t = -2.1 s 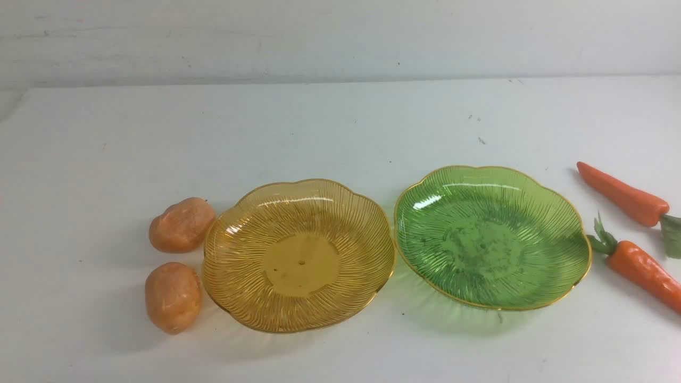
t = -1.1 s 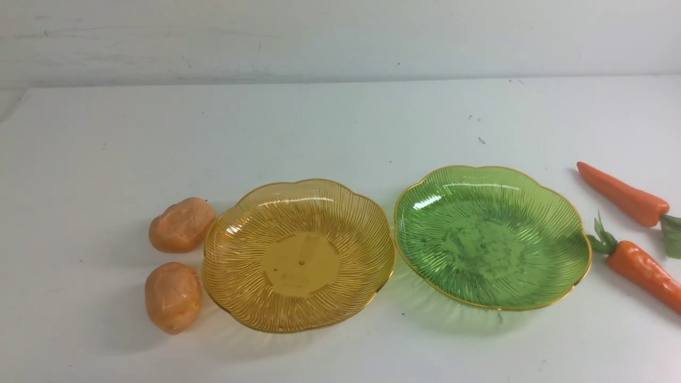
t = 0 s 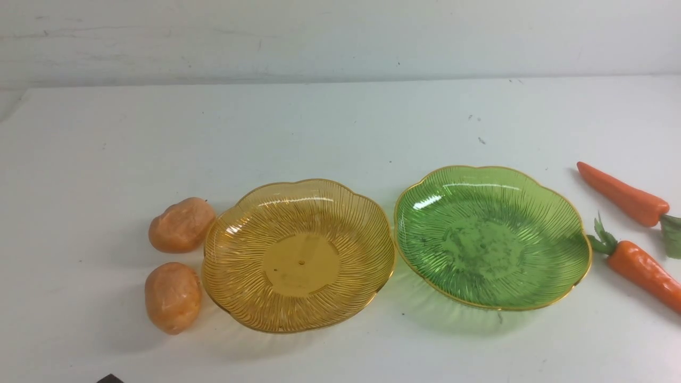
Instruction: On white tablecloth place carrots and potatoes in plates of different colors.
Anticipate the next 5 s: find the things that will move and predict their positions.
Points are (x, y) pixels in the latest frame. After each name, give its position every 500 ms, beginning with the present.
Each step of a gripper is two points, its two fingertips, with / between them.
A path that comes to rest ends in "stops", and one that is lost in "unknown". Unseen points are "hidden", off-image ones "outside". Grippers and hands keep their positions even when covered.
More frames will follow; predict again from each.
glossy orange carrot: (644, 271) (644, 271) (644, 271) (644, 271) (615, 251) (542, 199) (483, 247) stops
matte orange carrot: (633, 201) (633, 201) (633, 201) (633, 201) (633, 201) (633, 201) (633, 201) (633, 201) (633, 201) (637, 192) (593, 196)
right gripper: outside outside outside (634, 265)/(668, 249) (600, 266)/(630, 245) (533, 209)/(563, 193) (501, 224)/(534, 210) (604, 170)/(621, 164) (637, 205)/(668, 195) (624, 206)/(661, 190) (584, 218)/(614, 201)

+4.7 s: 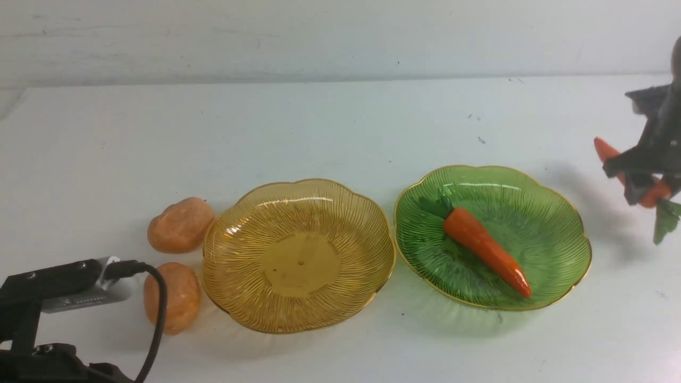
matte orange carrot: (641, 183) (561, 205) (510, 236) (514, 231) stops
brown potato: (172, 297) (172, 297) (172, 297) (172, 297) (185, 271) (197, 246) (210, 220) (248, 256) (266, 272) (263, 273) (270, 278)
left gripper: outside outside outside (115, 296)/(72, 306) (150, 272)/(111, 276) (185, 248)/(149, 246) (220, 223)/(187, 216) (273, 224)/(218, 224) (185, 193)/(163, 190) (193, 207)/(155, 203) (199, 232)/(163, 218)
right gripper: (632, 202)/(660, 185) (551, 229)/(583, 212) (515, 255)/(567, 234) (562, 190)/(575, 184) (584, 222)/(590, 210) (606, 254)/(604, 237) (628, 285)/(619, 263) (625, 281)/(616, 257) (624, 278)/(615, 255) (620, 270)/(611, 248) (620, 270)/(611, 248)

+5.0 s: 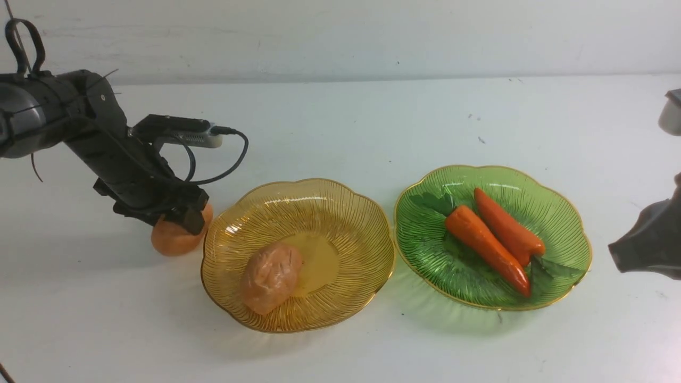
brown potato: (181, 227) (270, 193) (324, 206) (345, 237) (331, 232) stops
left gripper: (199, 232)/(163, 218) (284, 197)/(250, 187) (326, 191)/(291, 186) (331, 194)/(305, 194) (322, 166)/(313, 165) (291, 81)/(281, 80) (261, 34)/(252, 33) (208, 70)/(198, 67) (120, 206)/(107, 199) (32, 343)/(15, 331) (73, 364)/(61, 357)

